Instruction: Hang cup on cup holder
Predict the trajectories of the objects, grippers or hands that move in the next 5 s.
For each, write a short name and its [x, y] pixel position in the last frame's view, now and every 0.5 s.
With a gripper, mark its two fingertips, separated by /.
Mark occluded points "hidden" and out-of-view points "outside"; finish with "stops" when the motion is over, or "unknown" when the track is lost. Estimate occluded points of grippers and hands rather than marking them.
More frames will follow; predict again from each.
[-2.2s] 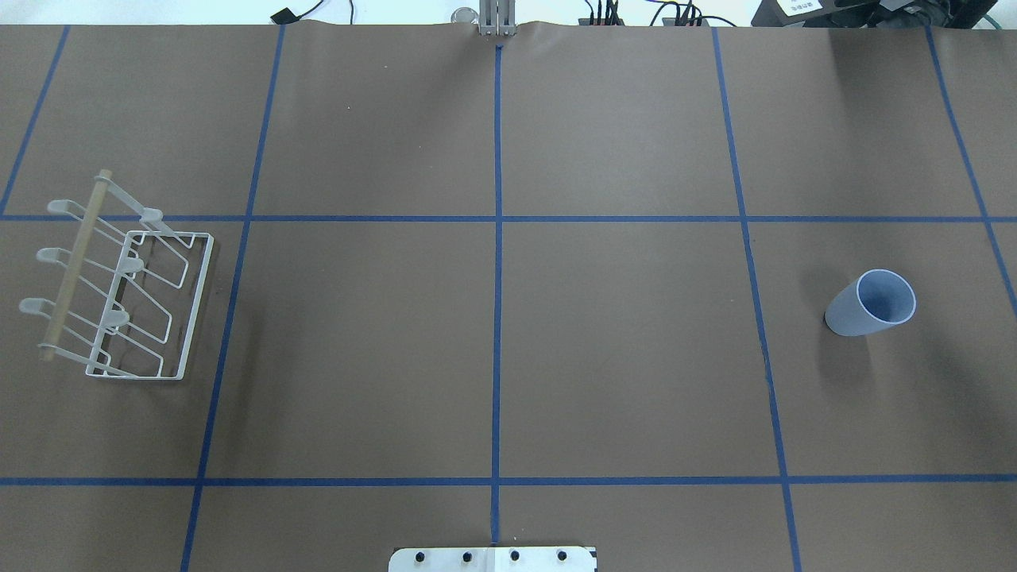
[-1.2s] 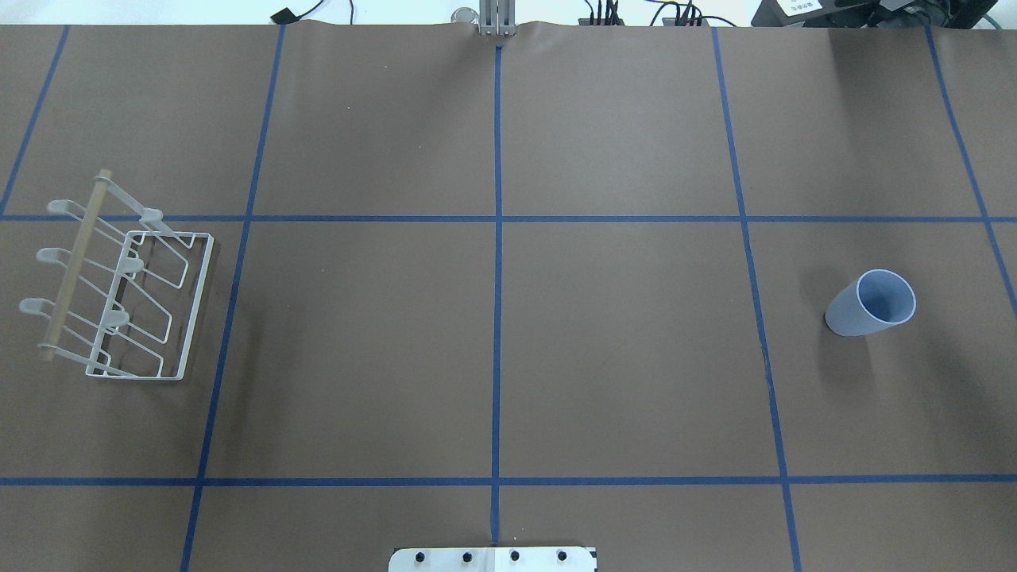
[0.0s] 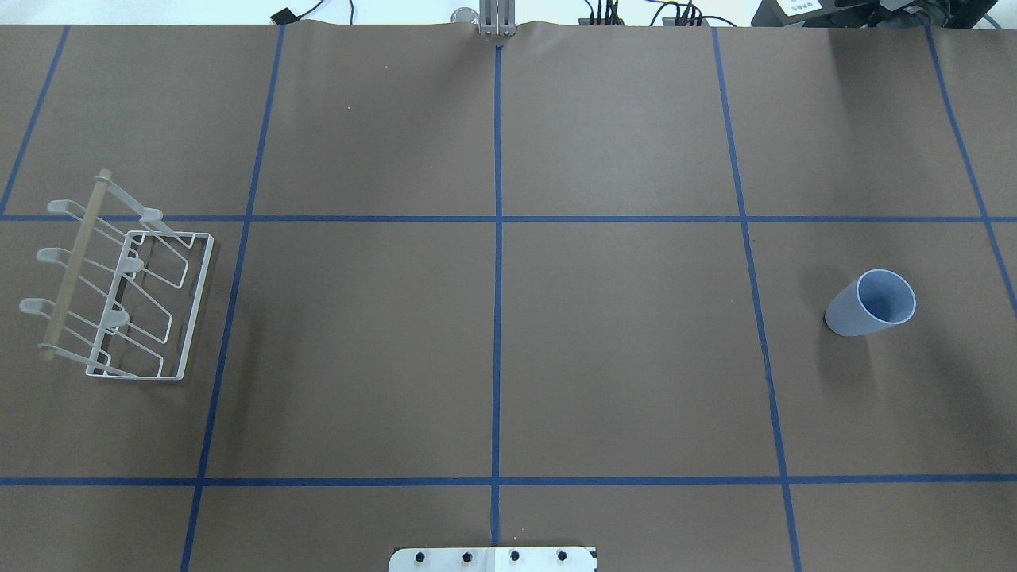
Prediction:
light blue cup: [869, 304] [869, 304] [869, 304] [869, 304] [869, 304] [869, 304] [870, 291] [831, 275] [772, 258] [712, 242] [641, 243]
robot's left gripper: outside outside outside outside outside outside outside outside outside/[44, 150] [169, 161]/[219, 144] [289, 205]/[342, 185]
robot's right gripper: outside [986, 218]/outside [915, 249]/[964, 230] [883, 274]/[929, 254] [875, 288]/[920, 267] [878, 294]/[901, 282] [887, 284]/[889, 283] [889, 270]/[890, 269] [837, 247]/[839, 247] [752, 237]/[754, 237] [666, 236]/[668, 237]

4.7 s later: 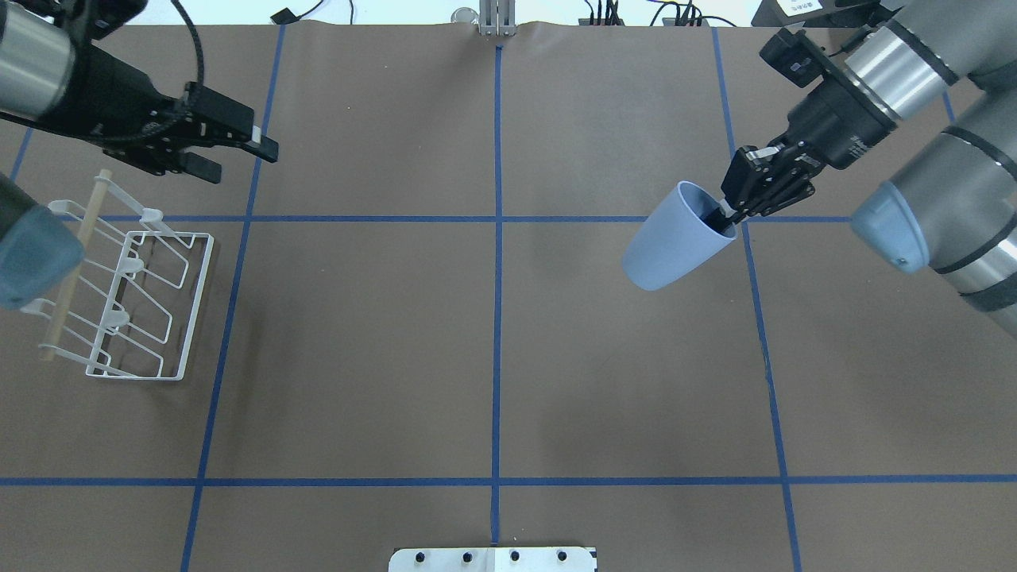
light blue cup: [677, 237] [618, 246] [563, 247] [513, 229] [483, 211] [481, 199] [487, 204] [483, 205] [480, 207] [480, 202] [383, 151]
robot's left gripper: [222, 174]/[273, 156] [308, 214]/[362, 194] [318, 218]/[371, 197] [353, 216]/[392, 175] [401, 216]/[416, 157] [429, 226]/[429, 157] [431, 218]/[424, 146] [446, 230]/[440, 157] [453, 227]/[447, 162] [452, 226]/[447, 167] [408, 180]/[411, 134]
robot's right gripper: [710, 233]/[712, 233] [642, 249]/[645, 250] [590, 246]/[592, 246] [541, 243]/[543, 245] [516, 237]/[517, 239] [514, 228]/[514, 232] [518, 238]/[518, 242] [511, 239]/[511, 243] [508, 240]/[508, 245] [546, 182]/[536, 235] [666, 152]/[657, 210]

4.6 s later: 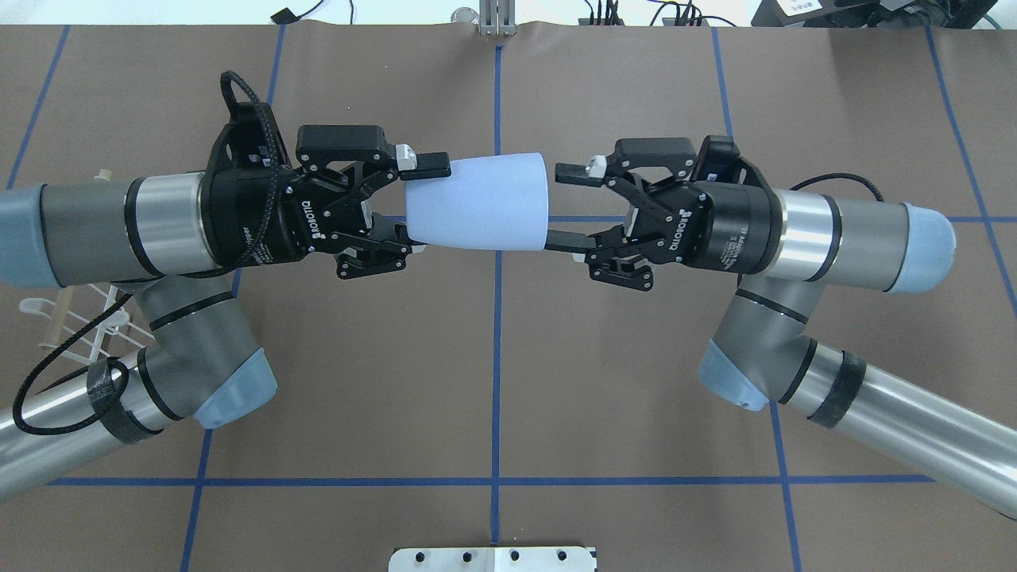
light blue cup: [480, 202] [372, 145] [265, 88] [183, 67] [124, 79] [67, 92] [87, 129] [120, 172] [148, 201] [166, 216] [178, 226]
robot's left gripper: [450, 223]/[445, 165] [401, 175]/[405, 131] [238, 84]/[260, 47] [139, 68]/[174, 42] [62, 54]/[113, 48] [25, 88]/[86, 88] [55, 128]/[114, 125] [98, 173]/[154, 169] [102, 181]/[156, 177] [112, 193]/[165, 190] [116, 185]/[182, 181]
robot's right gripper: [560, 172]/[548, 232] [676, 157]/[669, 209] [786, 143]/[798, 165] [903, 130]/[927, 136] [951, 127]/[989, 123] [980, 141]/outside [1006, 136]/outside outside stops

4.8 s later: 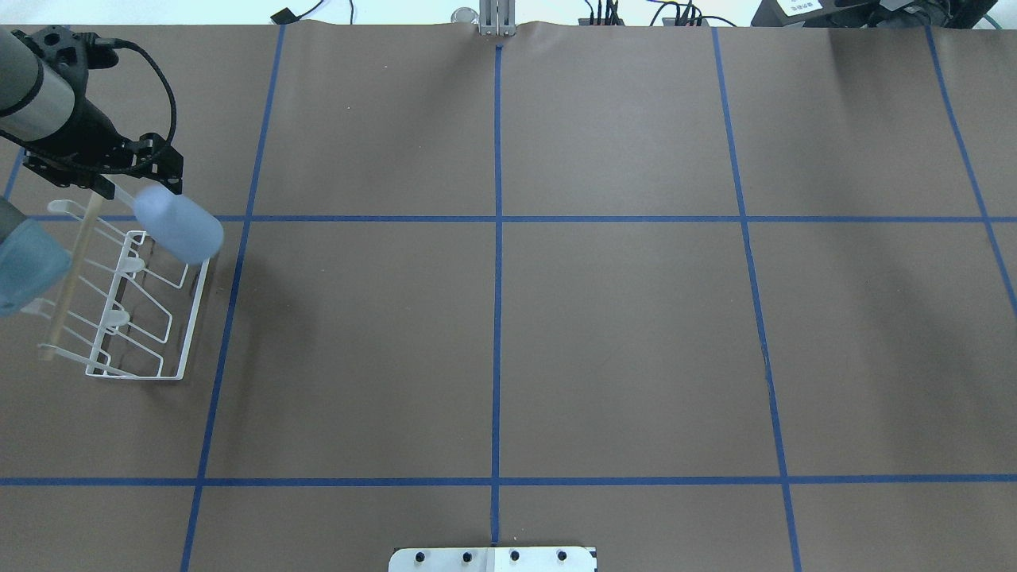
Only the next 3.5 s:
robot's left gripper: [120, 193]/[176, 189] [82, 176]/[152, 177] outside/[15, 192] outside outside stops

